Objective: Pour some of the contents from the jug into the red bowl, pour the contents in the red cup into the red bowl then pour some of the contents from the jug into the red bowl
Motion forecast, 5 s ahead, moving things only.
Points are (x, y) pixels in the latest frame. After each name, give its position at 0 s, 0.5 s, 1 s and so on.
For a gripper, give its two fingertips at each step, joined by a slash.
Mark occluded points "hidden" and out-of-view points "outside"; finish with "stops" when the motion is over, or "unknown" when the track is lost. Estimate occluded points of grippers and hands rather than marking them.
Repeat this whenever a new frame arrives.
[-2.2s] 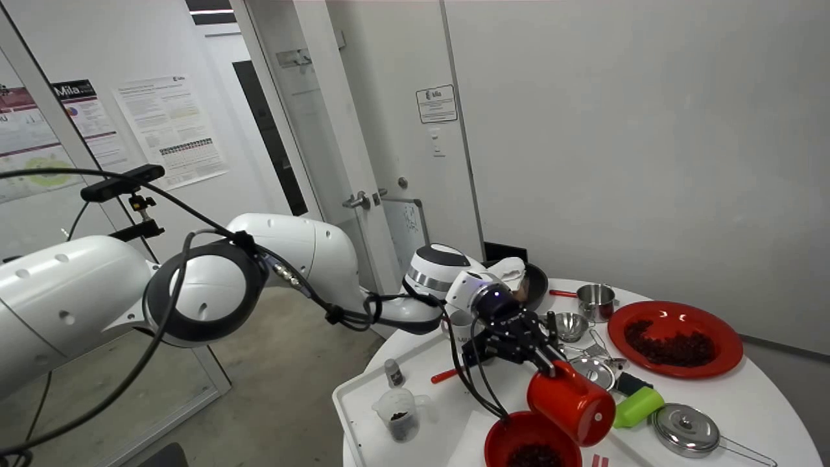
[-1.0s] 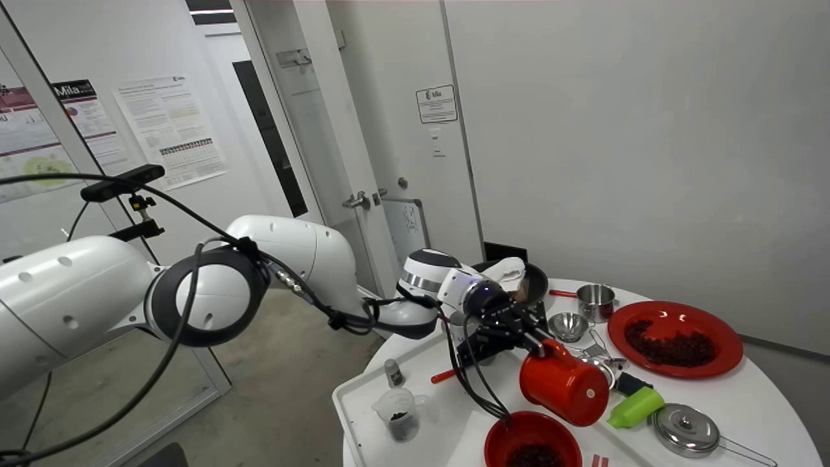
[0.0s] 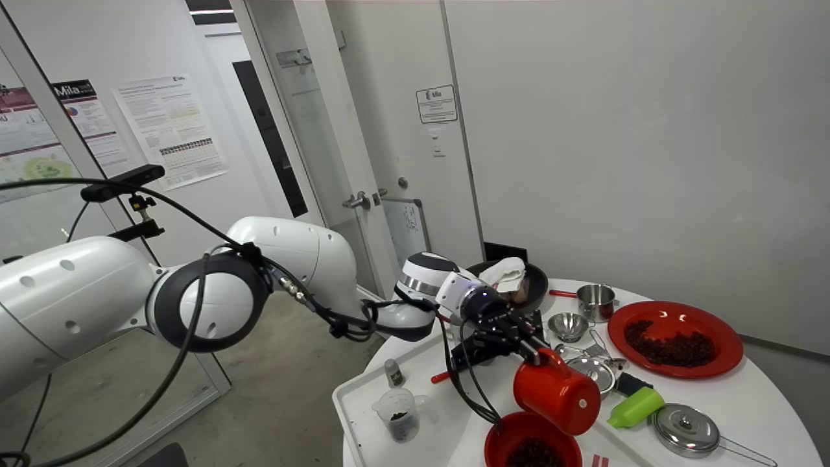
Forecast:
red cup: (556, 393) (546, 421) (532, 417) (519, 406) (505, 394) (490, 385) (473, 372) (464, 374) (471, 370) stops
gripper: (540, 355)/(548, 352) (537, 384)/(545, 381) (534, 405)/(541, 403) (532, 394)/(537, 392) (521, 385)/(525, 383) (508, 377)/(511, 375) (492, 364)/(494, 362) (484, 377)/(486, 374) (491, 371)/(493, 367) (487, 378)/(496, 361) (488, 371)/(500, 347)

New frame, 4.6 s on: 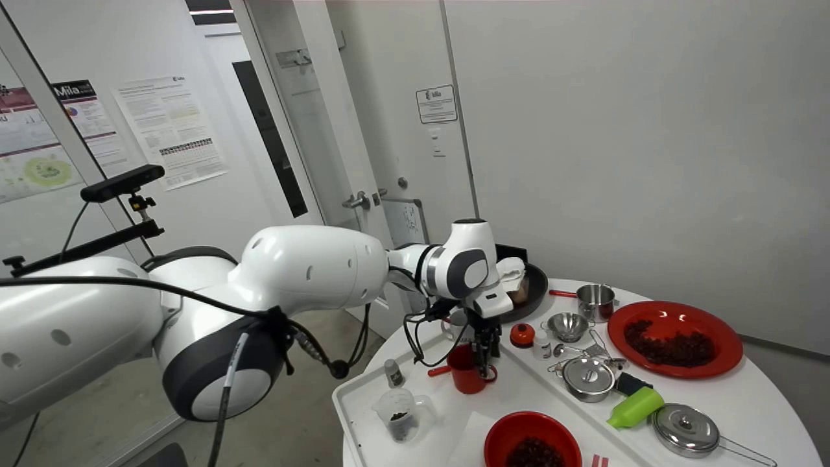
gripper: (487, 379)/(497, 359) (489, 367)/(500, 343) (475, 355)/(483, 332) (451, 365)/(458, 342) (439, 393)/(452, 368) (433, 398)/(448, 374) (427, 411)/(436, 388) (434, 415)/(436, 391) (424, 411)/(430, 387) (420, 411)/(426, 387) (418, 415)/(421, 403)

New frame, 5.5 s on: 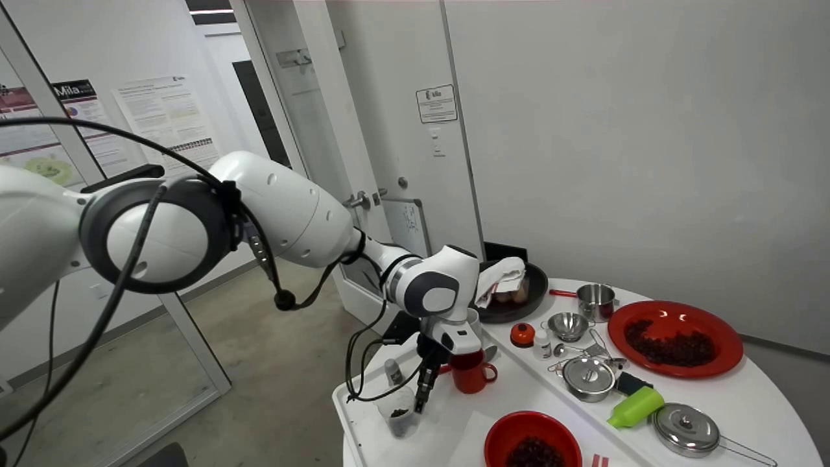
clear plastic jug: (398, 411) (419, 402) (441, 394) (463, 385) (496, 388) (513, 390) (524, 395) (533, 402) (542, 408) (536, 415) (522, 422)
gripper: (419, 414)/(421, 407) (438, 411)/(440, 403) (446, 395)/(448, 389) (482, 388)/(486, 381) (517, 393)/(522, 385) (527, 396)/(535, 390) (531, 396)/(542, 392) (551, 391)/(563, 387) (544, 399)/(559, 397) (531, 399)/(547, 399) (512, 400)/(530, 402)

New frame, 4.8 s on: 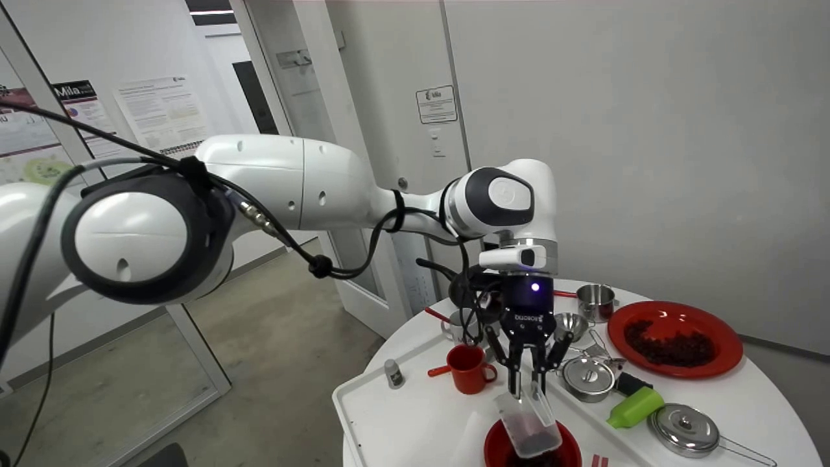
clear plastic jug: (528, 420) (514, 425) (523, 425) (533, 423) (540, 414) (543, 407) (544, 406) (545, 401) (546, 394) (536, 413) (526, 437)
gripper: (519, 400)/(537, 401) (502, 401)/(520, 403) (502, 401)/(521, 403) (513, 393)/(532, 392) (512, 379)/(531, 375) (511, 370)/(530, 365) (512, 369)/(531, 364) (512, 360)/(531, 353) (511, 352)/(529, 345) (507, 376)/(526, 371) (504, 409)/(522, 408)

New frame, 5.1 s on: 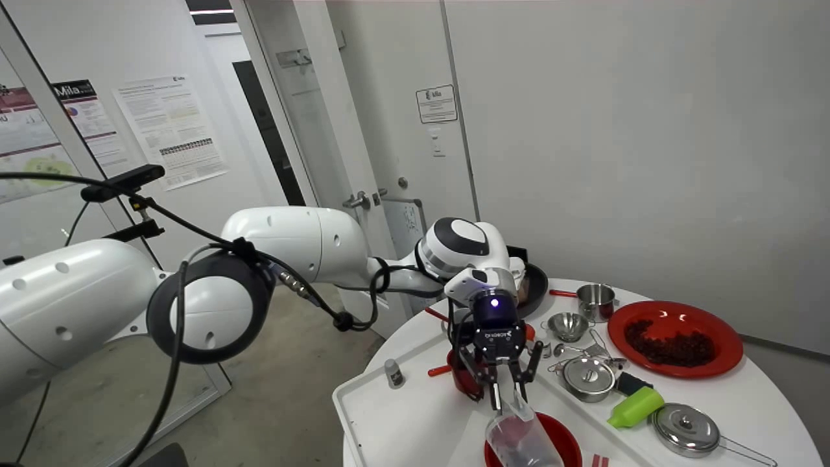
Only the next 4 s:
clear plastic jug: (524, 442) (523, 414) (519, 375) (503, 359) (474, 368) (445, 376) (420, 393) (416, 406) (420, 410)
gripper: (503, 413)/(521, 412) (510, 391)/(526, 389) (515, 351)/(528, 348) (510, 339)/(518, 336) (488, 347)/(493, 343) (464, 369)/(465, 365) (440, 389)/(439, 384) (439, 405)/(439, 400) (439, 407)/(441, 396)

